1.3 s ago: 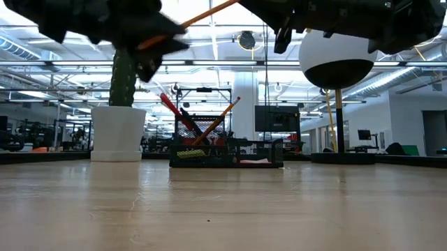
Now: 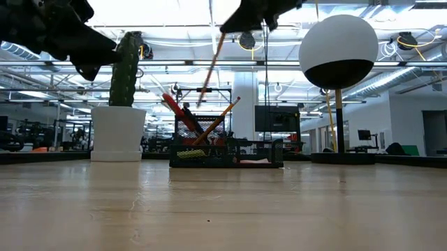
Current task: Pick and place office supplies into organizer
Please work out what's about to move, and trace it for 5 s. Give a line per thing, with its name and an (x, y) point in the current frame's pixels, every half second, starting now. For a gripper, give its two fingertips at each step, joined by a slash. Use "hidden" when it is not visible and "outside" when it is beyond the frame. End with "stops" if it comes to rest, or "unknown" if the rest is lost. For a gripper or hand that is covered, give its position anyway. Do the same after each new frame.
orange pencil: (212, 68) (213, 101) (201, 121) (204, 118) (213, 117) (217, 117) stops
red-handled scissors: (183, 119) (183, 119) (182, 117) (180, 111) stops
robot's left gripper: (123, 56)/(116, 45) (123, 53)/(116, 43) (126, 56)/(120, 46) (120, 54)/(113, 44) (115, 45)/(105, 34) (103, 57)/(93, 47) (96, 55)/(86, 45) (96, 56)/(88, 47) (97, 56)/(88, 47) (100, 61)/(91, 54) (103, 72)/(94, 66)
robot's right gripper: (220, 30)/(221, 30) (219, 64)/(219, 65) (207, 95)/(209, 96) (220, 84)/(222, 86) (260, 58)/(259, 61) (303, 71)/(300, 75) (327, 69)/(323, 73) (341, 72)/(337, 76) (350, 76)/(345, 80) (348, 72)/(344, 77) (347, 46)/(343, 52)

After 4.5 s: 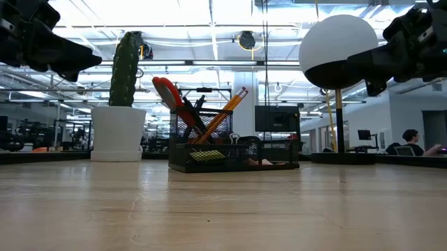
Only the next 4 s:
robot's left gripper: (100, 61)/(91, 54) (103, 72)/(94, 66) stops
robot's right gripper: (348, 72)/(344, 77) (347, 46)/(343, 52) stops

